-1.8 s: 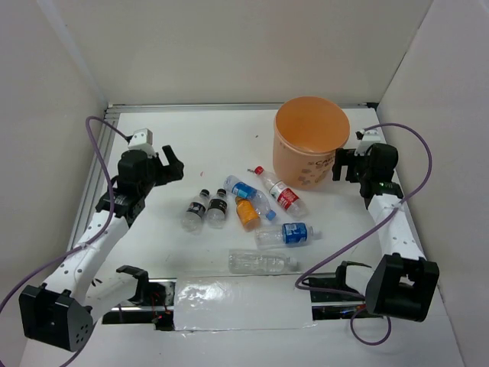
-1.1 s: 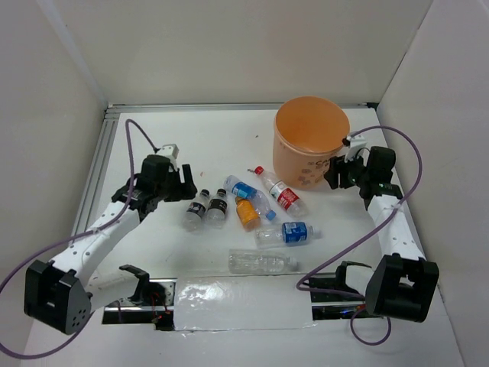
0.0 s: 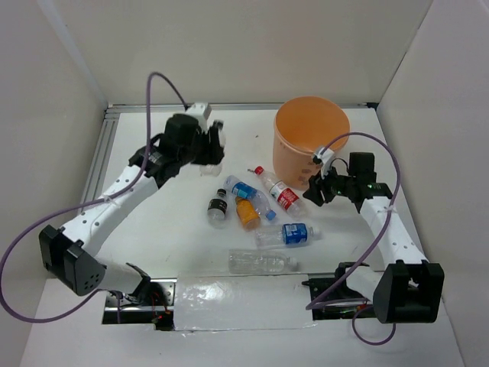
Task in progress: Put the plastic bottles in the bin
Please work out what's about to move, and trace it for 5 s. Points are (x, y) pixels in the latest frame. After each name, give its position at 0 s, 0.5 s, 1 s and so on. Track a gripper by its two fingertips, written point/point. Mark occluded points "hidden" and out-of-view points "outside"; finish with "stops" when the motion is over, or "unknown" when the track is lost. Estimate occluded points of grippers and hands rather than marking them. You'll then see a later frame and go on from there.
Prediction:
small black-label bottle: (213, 151) (286, 129) (307, 133) (296, 147) hidden hidden hidden hidden hidden hidden hidden
small black-label bottle: (218, 209) (218, 209) (218, 209) (218, 209) (218, 209) (218, 209) (218, 208) (222, 200) (259, 123) (285, 136) hidden
wide blue-label bottle with white cap: (287, 234) (287, 234) (287, 235) (285, 222) (279, 185) (276, 146) (301, 129) (306, 145) (303, 150) stops
robot's left gripper: (209, 152)/(224, 153) (303, 103)/(316, 109) (303, 116)/(325, 125) (219, 169)/(244, 177) (198, 198)/(222, 200) (198, 201)/(222, 202) (202, 208)/(225, 209) (212, 211)/(224, 213) (258, 125)/(271, 130) (297, 127)/(316, 133) (257, 126)/(282, 133)
robot's right gripper: (303, 195)/(311, 185) (297, 220)/(303, 195) (291, 240)/(288, 213) (289, 246)/(284, 228) (280, 211)/(276, 194) (279, 155)/(284, 136) (300, 140)/(315, 114) (307, 143)/(323, 115) (302, 201)/(306, 181) (291, 238)/(286, 210) (272, 268)/(263, 243)

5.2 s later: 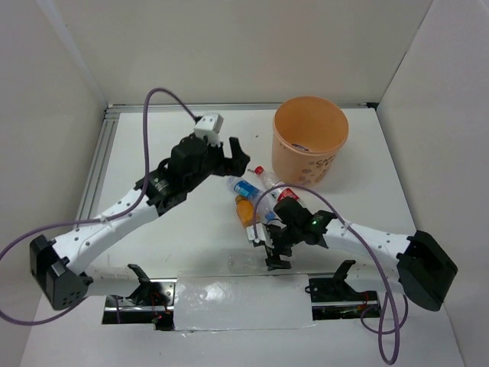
clear unlabelled bottle: (263, 261) (262, 261) (270, 203) (285, 132) (314, 124) (309, 132) stops
small orange bottle: (246, 213) (246, 213) (246, 213) (246, 213) (244, 210) (249, 202) (292, 127) hidden hidden hidden hidden
red-label bottle with red cap: (280, 192) (280, 192) (280, 192) (280, 192) (280, 192) (280, 192) (280, 192) (280, 192) (280, 192) (280, 192) (276, 169)
robot's left gripper: (224, 153)/(249, 157) (217, 194)/(240, 193) (223, 202)/(246, 200) (230, 208)/(252, 207) (235, 216)/(256, 216) (238, 217)/(255, 219) (280, 118)/(300, 124) (291, 126)/(315, 132) (231, 157)/(257, 162) (219, 194)/(243, 194) (224, 203)/(247, 199)
robot's right gripper: (268, 269)/(261, 245) (269, 263)/(264, 248) (278, 212)/(279, 193) (290, 137)/(301, 121) (309, 127)/(331, 107) (310, 147)/(319, 131) (309, 192)/(314, 178) (293, 219)/(299, 193) (282, 206)/(297, 187) (286, 212)/(296, 199) (285, 197)/(294, 179)

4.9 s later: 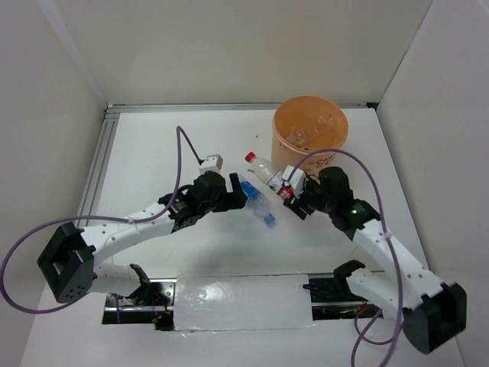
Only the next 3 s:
red-label bottle with red cap: (275, 180) (282, 128) (294, 126) (297, 128) (297, 131) stops
slim blue-label bottle with blue cap: (255, 200) (256, 200) (253, 203) (254, 188) (276, 143) (313, 126) (329, 140)
robot's left gripper: (222, 199)/(246, 197) (232, 202)/(254, 195) (239, 205)/(261, 196) (251, 199)/(258, 197) (272, 122)/(279, 121) (293, 116)/(318, 116) (259, 125)/(286, 132)
robot's right gripper: (286, 205)/(295, 188) (288, 155)/(301, 136) (313, 136)/(333, 118) (312, 154)/(331, 132) (320, 176)/(320, 176) (311, 205)/(321, 190) (312, 204)/(331, 185)

